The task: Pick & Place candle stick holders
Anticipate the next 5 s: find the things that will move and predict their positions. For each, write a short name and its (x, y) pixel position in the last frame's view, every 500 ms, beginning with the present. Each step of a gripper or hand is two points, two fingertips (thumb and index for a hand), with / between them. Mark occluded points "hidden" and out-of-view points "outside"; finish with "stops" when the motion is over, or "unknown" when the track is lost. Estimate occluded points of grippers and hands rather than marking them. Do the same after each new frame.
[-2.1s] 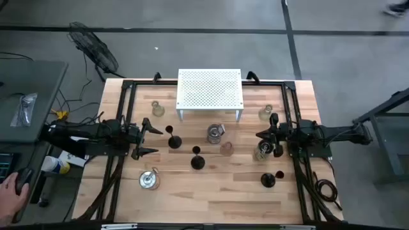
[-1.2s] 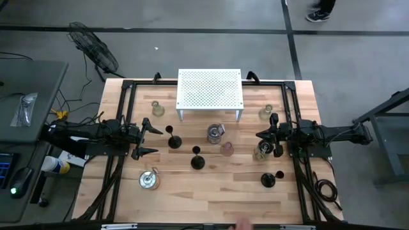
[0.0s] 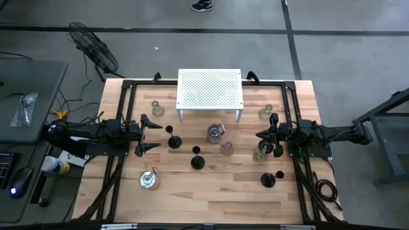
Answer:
robot's right gripper: (256, 135)/(256, 134) (256, 134)/(256, 133) (256, 135)/(256, 135) (256, 127)/(256, 126) (266, 107)/(267, 106) (266, 101)/(274, 97) (272, 88)/(282, 84) (275, 104)/(284, 102) (273, 124)/(282, 123) (268, 120)/(277, 120) (265, 114)/(275, 115)

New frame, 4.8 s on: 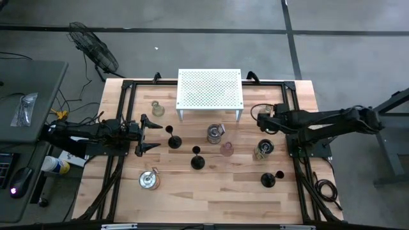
small clear glass candlestick holder: (266, 112) hidden hidden hidden hidden hidden hidden (261, 82) (248, 74) (234, 71) (231, 71)
robot's right gripper: (266, 116)/(276, 116) (262, 110)/(272, 111) (263, 109)/(272, 109) (264, 107)/(270, 108) (264, 107)/(270, 107) (264, 107)/(269, 107) (262, 103)/(268, 102) (262, 83)/(267, 81) (248, 70)/(253, 67) (234, 68)/(238, 66) (230, 67)/(235, 65)

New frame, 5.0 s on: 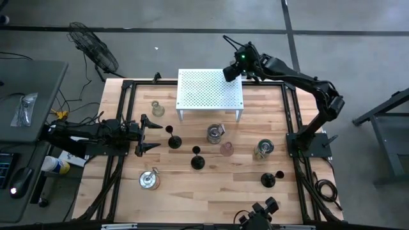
hand on the right: outside outside outside outside (251, 227)/(267, 218) (250, 228)/(268, 217) (250, 228)/(270, 216) (250, 228)/(272, 215) (256, 229)/(276, 220) outside outside
robot's right gripper: (230, 67)/(235, 65) (232, 66)/(236, 64) (233, 67)/(237, 65) (230, 68)/(235, 65) (231, 68)/(235, 66) (230, 68)/(235, 66) (229, 69)/(235, 65) (228, 70)/(238, 65) (230, 68)/(240, 63) (239, 69)/(249, 63) (247, 83)/(256, 75)

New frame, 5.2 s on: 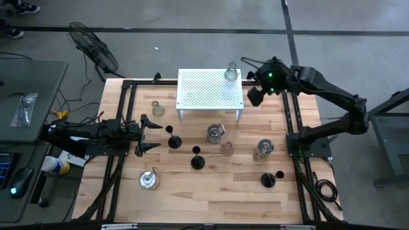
robot's right gripper: (248, 93)/(257, 85) (258, 115)/(268, 106) (265, 134)/(276, 127) (270, 145)/(281, 140) (270, 146)/(280, 142) (269, 146)/(278, 142) (269, 146)/(274, 144) stops

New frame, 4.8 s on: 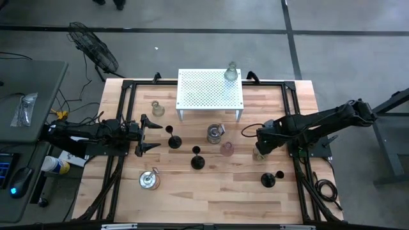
glass jar with metal lid: (262, 149) (262, 149) (261, 149) (261, 149) (260, 146) (258, 135) (247, 114) (237, 96) (234, 89) (233, 87) (232, 85)
hand on the left: outside outside outside outside outside outside outside (254, 229)/(271, 226) (255, 229)/(270, 220) (256, 227)/(270, 212) (256, 226)/(269, 207)
robot's right gripper: (271, 144)/(271, 144) (271, 143)/(271, 143) (270, 142)/(270, 142) (268, 142)/(268, 142) (267, 140)/(267, 140) (264, 127)/(264, 127) (254, 102)/(254, 102) (241, 83)/(241, 82) (238, 78)/(238, 78) (238, 75)/(238, 75) (238, 74)/(238, 74)

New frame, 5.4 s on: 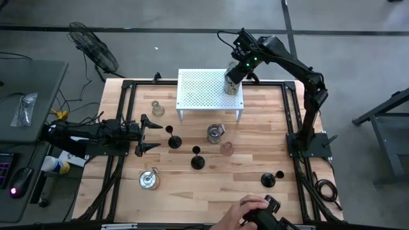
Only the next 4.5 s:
hand on the left: (256, 226)/(268, 206) (255, 224)/(267, 204) (256, 224)/(268, 204) (258, 227)/(270, 207) (255, 228)/(268, 209) (254, 229)/(268, 211) (261, 229)/(275, 220) outside outside outside
robot's right gripper: (237, 74)/(237, 74) (237, 74)/(237, 73) (239, 73)/(239, 73) (240, 73)/(240, 73) (237, 74)/(237, 74) (237, 74)/(237, 74) (237, 75)/(240, 72) (248, 85)/(252, 80) (249, 107)/(253, 102) (240, 122)/(244, 117)

